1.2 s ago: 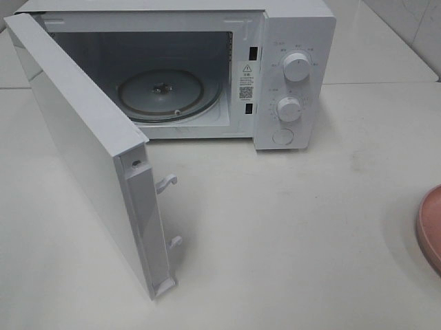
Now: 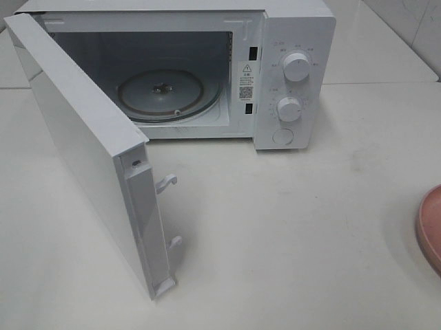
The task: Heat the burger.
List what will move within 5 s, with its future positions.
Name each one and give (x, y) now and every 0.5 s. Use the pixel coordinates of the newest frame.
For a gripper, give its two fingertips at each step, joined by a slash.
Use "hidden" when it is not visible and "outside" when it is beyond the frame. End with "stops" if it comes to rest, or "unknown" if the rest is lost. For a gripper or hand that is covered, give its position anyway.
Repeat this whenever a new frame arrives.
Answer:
white microwave door: (93, 144) (93, 144) (93, 144) (93, 144) (93, 144) (99, 141) (113, 132) (127, 124) (132, 110) (136, 97) (140, 84)
black robot gripper: outside outside outside outside outside outside outside (110, 138)/(113, 144) (155, 118)/(158, 124) (200, 97)/(202, 103) (245, 77)/(247, 82)

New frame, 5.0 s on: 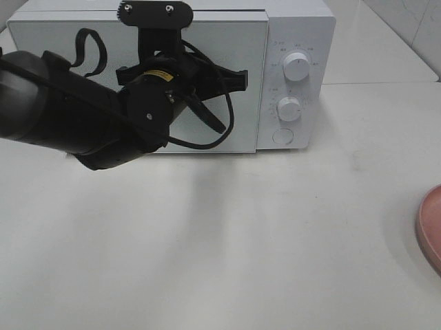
black robot gripper: (245, 77)/(247, 82) (249, 79)/(250, 83) (256, 103)/(255, 109) (218, 124)/(217, 130) (146, 134)/(145, 140) (73, 143)/(73, 149) outside outside outside outside outside

